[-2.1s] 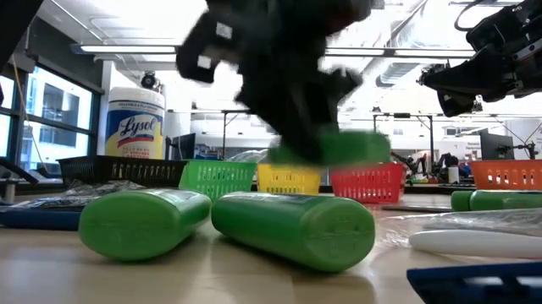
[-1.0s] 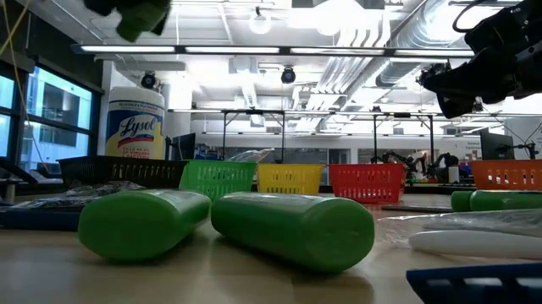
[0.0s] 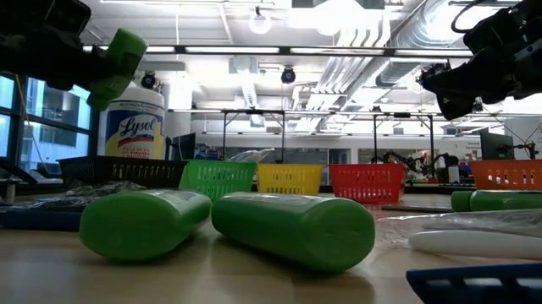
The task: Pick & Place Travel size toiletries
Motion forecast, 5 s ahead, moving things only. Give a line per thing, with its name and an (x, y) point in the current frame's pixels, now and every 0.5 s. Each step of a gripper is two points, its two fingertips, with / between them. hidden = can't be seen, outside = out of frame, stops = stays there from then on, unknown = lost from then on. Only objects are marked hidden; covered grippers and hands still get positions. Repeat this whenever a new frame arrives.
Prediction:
green shampoo bottle: (117, 68) (146, 49) (194, 42) (262, 98) (290, 140) (289, 157) (286, 168) (287, 173) (287, 177) stops
robot's left gripper: (131, 70)/(119, 65) (149, 75)/(142, 71) (204, 37)/(203, 39) (273, 103)/(268, 111) (292, 139)/(283, 147) (288, 154)/(278, 161) (287, 163)/(277, 170) (288, 163)/(278, 171) (284, 154)/(266, 169) (229, 70)/(220, 77) (160, 49)/(159, 47)

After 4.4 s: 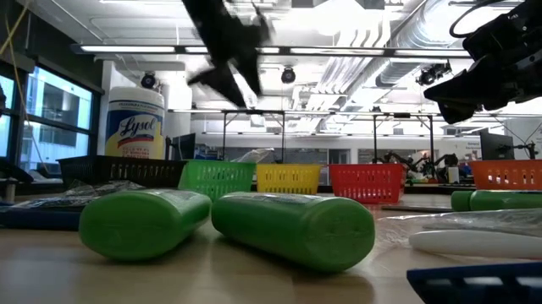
robot's left gripper: (251, 88)/(238, 100) (163, 57)/(160, 53) (133, 22)/(133, 22) (136, 54)/(136, 54) (140, 91)/(140, 91) (147, 77)/(147, 77) stops
robot's right gripper: (425, 95)/(425, 95) (425, 92)/(425, 93) (425, 90)/(424, 90) (422, 74)/(422, 74) (420, 75)/(420, 75) (416, 78)/(416, 78) (415, 86)/(415, 86) (412, 67)/(412, 67) (381, 42)/(381, 42) (367, 64)/(367, 64) (367, 63)/(367, 63)

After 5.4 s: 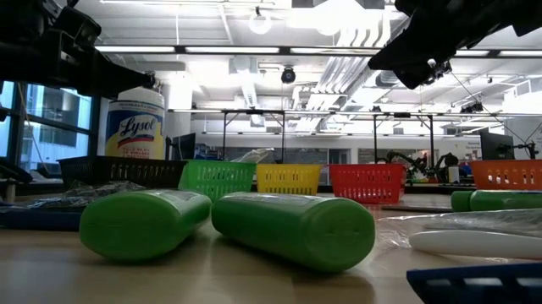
wrapped white toothbrush: hidden hidden hidden hidden hidden hidden hidden hidden (517, 220) (514, 184) (503, 78)
orange plastic basket: (512, 180) (512, 180) (512, 180) (512, 180) (512, 180) (512, 180) (513, 179) (513, 178) (512, 172) (504, 176) (499, 181)
green shampoo bottle: (503, 203) (503, 203) (503, 203) (503, 203) (503, 203) (503, 203) (503, 203) (503, 203) (482, 205) (468, 206) (468, 206)
robot's right gripper: (367, 63)/(367, 63) (411, 47)/(411, 47) outside outside outside outside outside outside outside outside (489, 66)/(486, 69)

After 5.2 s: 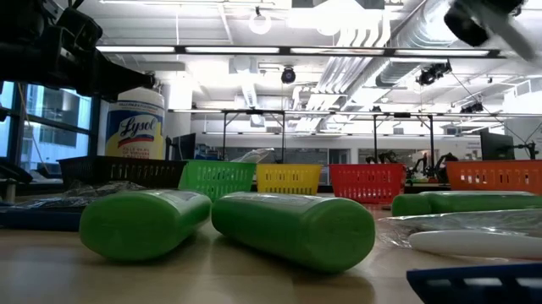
wrapped white toothbrush: (497, 24) (426, 15) (424, 28) (434, 43) (419, 41) (350, 40) (270, 50) (218, 73) (206, 94) (194, 116) (187, 138)
robot's left gripper: (149, 79)/(149, 79) (149, 77)/(149, 77) (149, 77)/(149, 77) (149, 77)/(149, 77) (149, 75)/(149, 75) (150, 69)/(150, 69) stops
robot's right gripper: outside outside (415, 2)/(413, 4) (429, 35)/(428, 37) (419, 36)/(417, 37) (347, 37)/(347, 38) (255, 41)/(255, 42) (213, 91)/(214, 93) (199, 105)/(200, 106) (195, 117)/(196, 118) (184, 127)/(185, 128)

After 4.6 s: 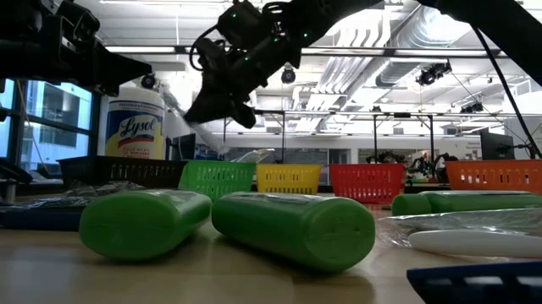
wrapped white toothbrush: (191, 120) (186, 143) (186, 155) (188, 163) (188, 167) stops
robot's right gripper: (188, 116)/(189, 117) (185, 132)/(186, 132) (185, 149)/(187, 149) (185, 153)/(190, 156) (188, 95)/(198, 108) outside outside outside (455, 35)/(454, 36) (450, 70)/(449, 71) (448, 68)/(447, 69)

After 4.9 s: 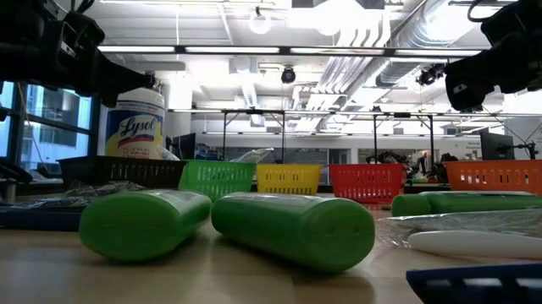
blue disposable razor: (44, 219) (44, 219) (44, 219) (44, 219) (44, 219) (42, 198) (35, 146) hidden hidden hidden hidden
robot's left gripper: (148, 80)/(148, 80) (144, 28)/(144, 28) (147, 68)/(147, 68) (117, 157)/(108, 157) (137, 202)/(95, 211) (122, 210)/(98, 215) (79, 155)/(67, 153) outside outside outside (106, 0)/outside
robot's right gripper: (448, 69)/(447, 69) (448, 68)/(447, 69) (458, 64)/(457, 64) (466, 62)/(465, 63) (466, 72)/(465, 73) (465, 78)/(464, 79) (465, 78)/(464, 79) (468, 74)/(467, 75) (471, 68)/(470, 69) stops

